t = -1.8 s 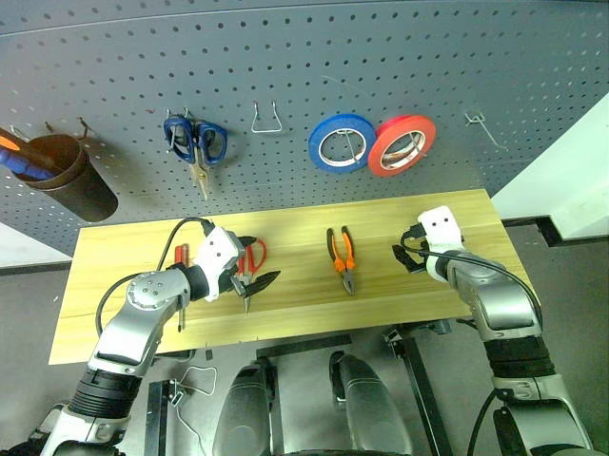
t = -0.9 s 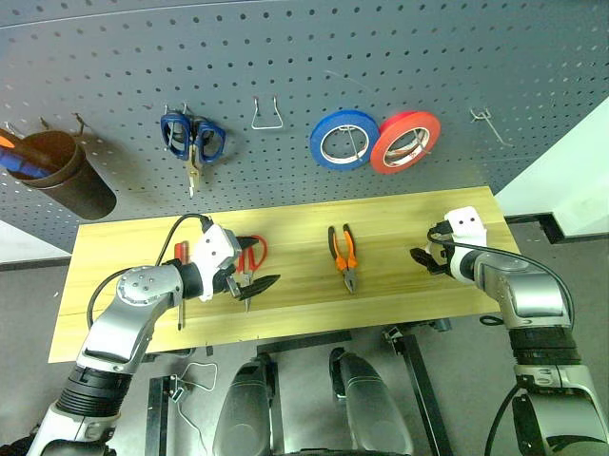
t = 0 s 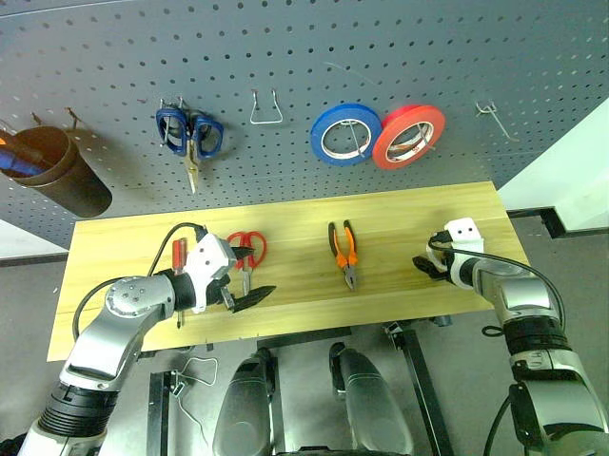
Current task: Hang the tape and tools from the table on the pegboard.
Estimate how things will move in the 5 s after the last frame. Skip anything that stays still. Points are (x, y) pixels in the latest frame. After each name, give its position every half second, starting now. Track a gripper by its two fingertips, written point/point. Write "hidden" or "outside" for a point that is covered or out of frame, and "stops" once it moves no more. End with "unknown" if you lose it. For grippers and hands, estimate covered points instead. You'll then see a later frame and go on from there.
white tape roll: (448, 249) (450, 249) (463, 249) (505, 205) (547, 161) (536, 152) (510, 147) (494, 135) stops
left gripper: (256, 250)/(277, 286) (256, 247)/(277, 283) (256, 244)/(278, 279) (263, 223)/(287, 259) (271, 202)/(296, 238) (280, 199)/(306, 237) (281, 203)/(307, 241) (277, 204)/(304, 241) (275, 203)/(303, 239) (271, 205)/(299, 242) (245, 223)/(276, 252)
right gripper: (412, 258)/(442, 235) (422, 254)/(432, 244) (438, 249)/(444, 243) (474, 207)/(483, 203) (510, 165)/(521, 163) (498, 158)/(511, 156) (475, 153)/(488, 151) (460, 142)/(472, 140) (446, 147)/(474, 142) (427, 178)/(463, 170) (373, 206)/(406, 196)

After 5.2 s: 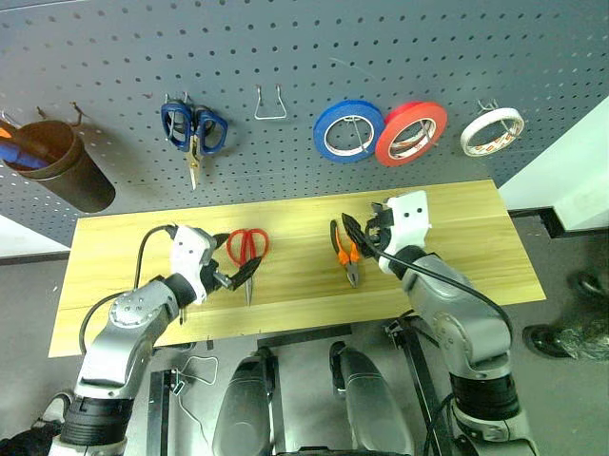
white tape roll: (492, 132) (490, 130) (483, 125) (486, 123) (488, 121) (489, 120) (489, 117) (488, 114) (487, 111) stops
orange and black pliers: (346, 252) (344, 251) (339, 249) (338, 248) (338, 248) (337, 247) (337, 246) (335, 245) (333, 243) (338, 215) (344, 169)
red-handled scissors: (248, 259) (246, 259) (242, 258) (240, 258) (240, 258) (239, 258) (239, 257) stops
red-handled screwdriver: (182, 276) (179, 276) (174, 278) (173, 278) (171, 278) (171, 278) (170, 277) (168, 277) (166, 277) hidden hidden
left gripper: (229, 234)/(263, 256) (237, 262)/(267, 288) (239, 268)/(270, 294) (242, 269)/(272, 296) (244, 271)/(274, 297) (245, 272)/(275, 300) (245, 276)/(276, 304) (244, 275)/(275, 303) (243, 274)/(273, 302) (239, 257)/(270, 284) (234, 232)/(265, 259)
right gripper: (342, 213)/(374, 203) (324, 250)/(352, 229) (316, 254)/(345, 231) (314, 238)/(351, 225) (314, 233)/(354, 226) (313, 241)/(354, 235) (315, 246)/(353, 241) (322, 250)/(348, 246) (329, 255)/(344, 250) (333, 235)/(352, 226) (336, 201)/(365, 184)

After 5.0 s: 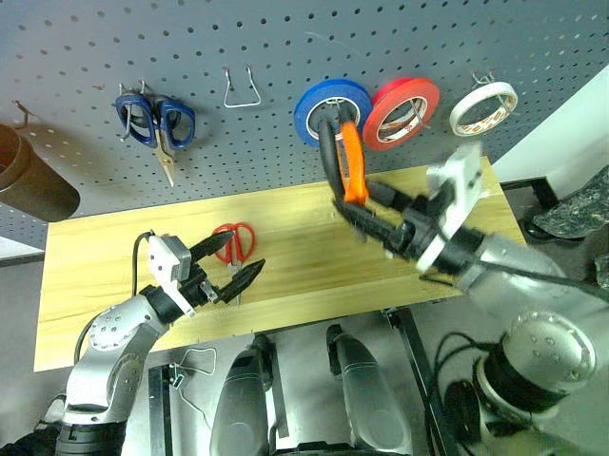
white tape roll: (483, 109) (486, 109) (481, 112) (477, 112) (480, 111) (480, 111) (469, 110) (460, 107) (442, 104) (430, 105) (432, 106)
orange and black pliers: (344, 169) (319, 83) (289, 47) (290, 29) (291, 19) (285, 16) (280, 20) (274, 25) (213, 20) stops
red-handled scissors: (235, 255) (235, 254) (236, 254) (236, 254) (236, 254) (236, 254) (233, 255) (230, 256) (221, 259) stops
red-handled screwdriver: hidden hidden hidden (167, 276) (167, 276) (167, 276) (164, 277) (160, 280) (153, 286) stops
left gripper: (234, 232)/(265, 259) (233, 220)/(264, 246) (233, 215)/(265, 238) (236, 216)/(269, 239) (241, 217)/(273, 239) (247, 219)/(280, 240) (245, 213)/(279, 235) (238, 212)/(275, 233) stops
right gripper: (336, 201)/(365, 184) (303, 116)/(338, 103) (271, 72)/(305, 66) (268, 51)/(303, 48) (269, 38)/(304, 36) (263, 32)/(299, 30) (258, 41)/(294, 37) (252, 51)/(287, 45) (195, 45)/(227, 37) (189, 40)/(219, 32) (193, 43)/(223, 34)

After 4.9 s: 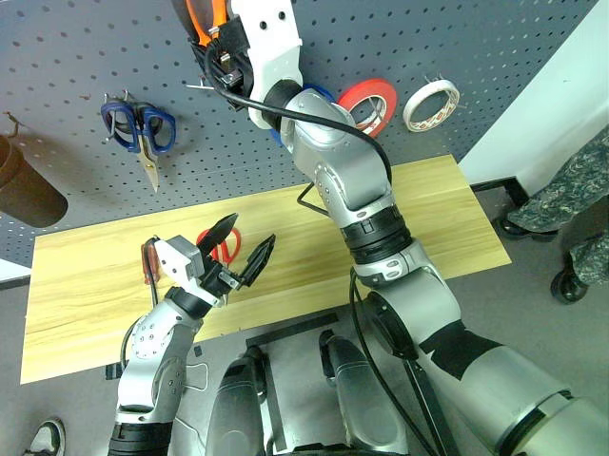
white tape roll: (431, 105) (437, 106) (443, 107) (448, 109) (455, 108) (453, 109) (456, 109) (456, 108) (451, 109) stops
orange and black pliers: (207, 18) (216, 27) (238, 39) (259, 51) (267, 48) (241, 20) (213, 10) (207, 16) (208, 21) (221, 40) (229, 71)
right gripper: (190, 41)/(221, 32) (202, 50)/(232, 42) (224, 65)/(253, 56) (247, 80)/(275, 71) (254, 76)/(282, 67) (224, 45)/(255, 38) (194, 35)/(227, 27) (190, 43)/(221, 34) (194, 48)/(223, 39) (209, 69)/(237, 60) (196, 72)/(253, 54)

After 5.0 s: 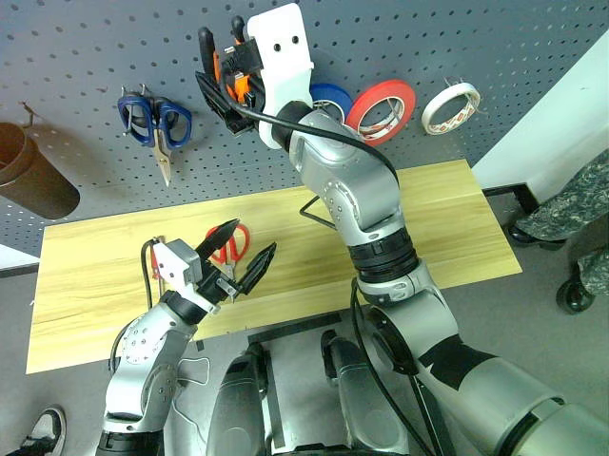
white tape roll: (451, 108) (449, 127) (447, 155) (445, 166) (450, 167) (451, 164) (455, 164) (451, 162) (453, 162) (452, 165) (445, 177)
orange and black pliers: (229, 71) (246, 90) (269, 119) (276, 131) (278, 131) (278, 128) (279, 127) (277, 127) (279, 126) (279, 130) (281, 144)
red-handled scissors: (229, 256) (235, 262) (245, 273) (250, 278) (251, 278) (251, 277) (252, 277) (251, 276) (261, 266) (273, 231) (222, 202)
red-handled screwdriver: (161, 278) (168, 283) (182, 293) hidden (189, 294) (189, 293) (189, 293) (188, 293) (188, 293) (190, 294) hidden
left gripper: (239, 219)/(276, 242) (244, 201)/(279, 226) (236, 214)/(271, 234) (199, 249)/(244, 250) (213, 278)/(261, 275) (215, 293)/(262, 290) (225, 289)/(266, 287) (246, 286)/(253, 286) (255, 275)/(263, 276) (264, 240)/(273, 243) (213, 214)/(228, 215)
right gripper: (196, 72)/(253, 54) (230, 95)/(284, 77) (293, 138)/(340, 112) (336, 254)/(364, 222) (326, 278)/(353, 247) (324, 277)/(353, 247) (326, 278)/(355, 249) (326, 276)/(357, 246) (327, 266)/(359, 237) (346, 251)/(380, 224) (354, 245)/(391, 226)

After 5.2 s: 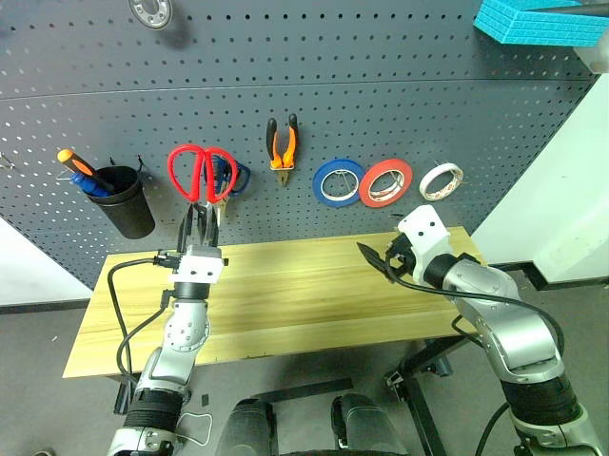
red-handled scissors: (202, 190) (226, 198) (222, 199) (227, 199) (223, 200) (222, 199) (224, 198) (228, 197) stops
red-handled screwdriver: hidden (194, 306) hidden (195, 307) hidden hidden hidden (199, 306) (201, 305) (198, 291) (187, 273)
left gripper: (193, 203)/(210, 203) (216, 211)/(231, 212) (212, 214)/(227, 215) (221, 209)/(234, 211) (202, 227)/(228, 230) (183, 247)/(217, 249) (171, 264)/(207, 264) (169, 278)/(206, 276) (181, 292)/(207, 291) (194, 277)/(204, 278) (185, 257)/(198, 260)
right gripper: (357, 242)/(395, 227) (357, 241)/(395, 226) (357, 241)/(395, 225) (349, 236)/(383, 205) (331, 241)/(363, 202) (317, 250)/(347, 206) (313, 259)/(340, 212) stops

